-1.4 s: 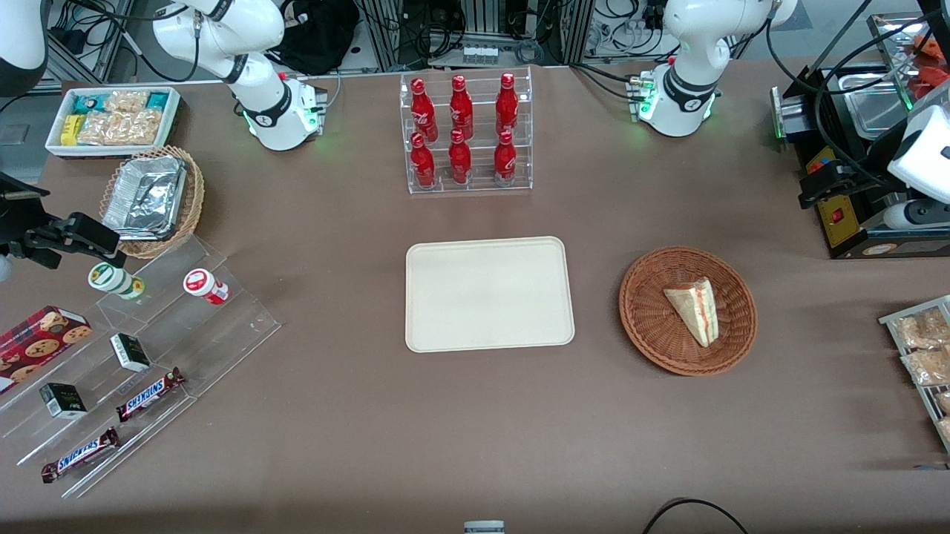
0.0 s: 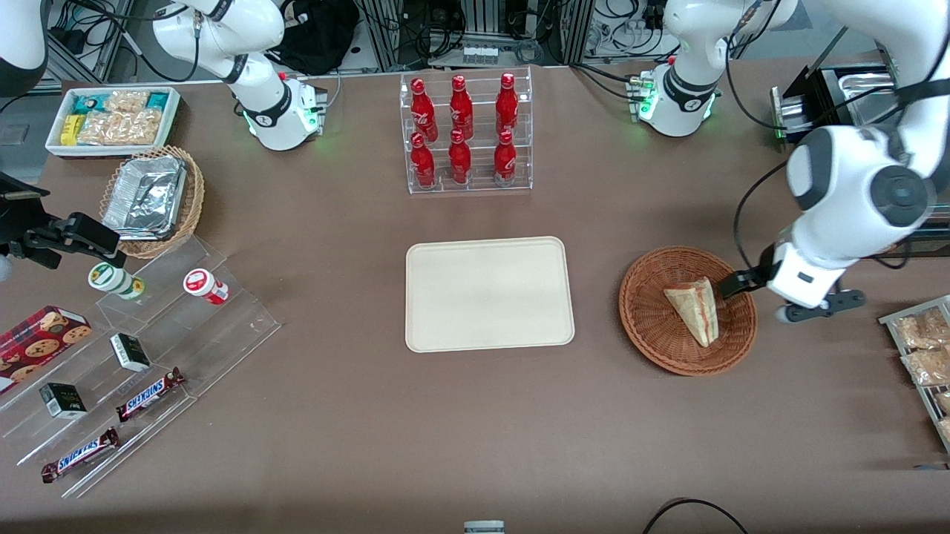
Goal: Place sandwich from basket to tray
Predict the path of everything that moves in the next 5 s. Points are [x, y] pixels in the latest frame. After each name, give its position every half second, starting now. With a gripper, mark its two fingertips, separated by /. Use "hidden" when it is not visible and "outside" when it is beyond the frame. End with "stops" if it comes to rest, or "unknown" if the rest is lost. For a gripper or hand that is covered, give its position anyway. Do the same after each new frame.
wedge sandwich: [695, 310] [695, 310] [695, 310] [681, 309] [657, 306] [632, 303] [580, 300] [530, 295] [505, 290] [490, 286] [490, 286]
gripper: [726, 294]/[770, 283] [688, 300]/[727, 289] [686, 299]/[723, 287] [690, 299]/[708, 294] [708, 297]/[717, 294] [645, 285]/[655, 282] [568, 280]/[576, 277] [527, 279]/[534, 278] [491, 274]/[498, 273] [485, 270]/[498, 270] [473, 268]/[513, 267]

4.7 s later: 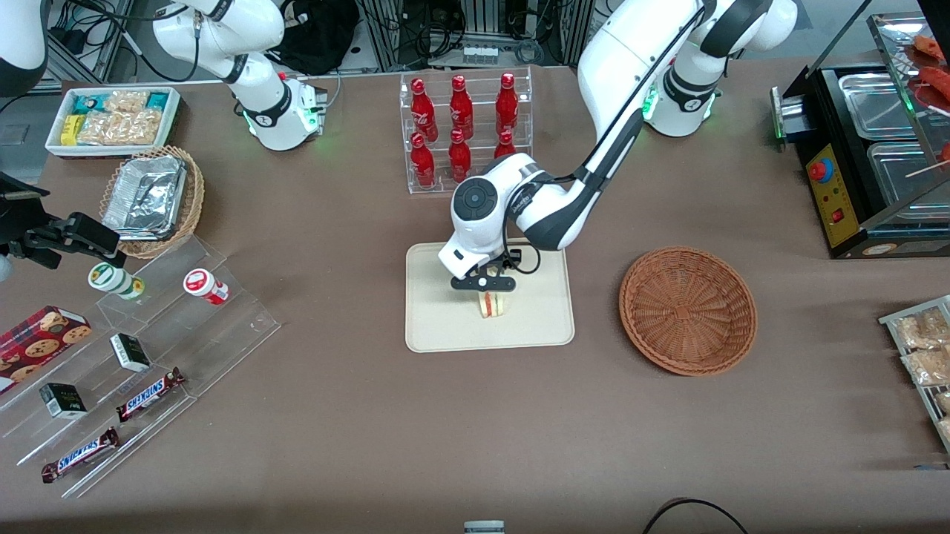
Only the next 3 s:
gripper: [479, 270]/[502, 270] [490, 267]/[533, 261] [614, 256]/[663, 233] [720, 234]/[775, 214] [779, 183]/[839, 176] [784, 185]/[845, 182] [792, 198]/[855, 197]

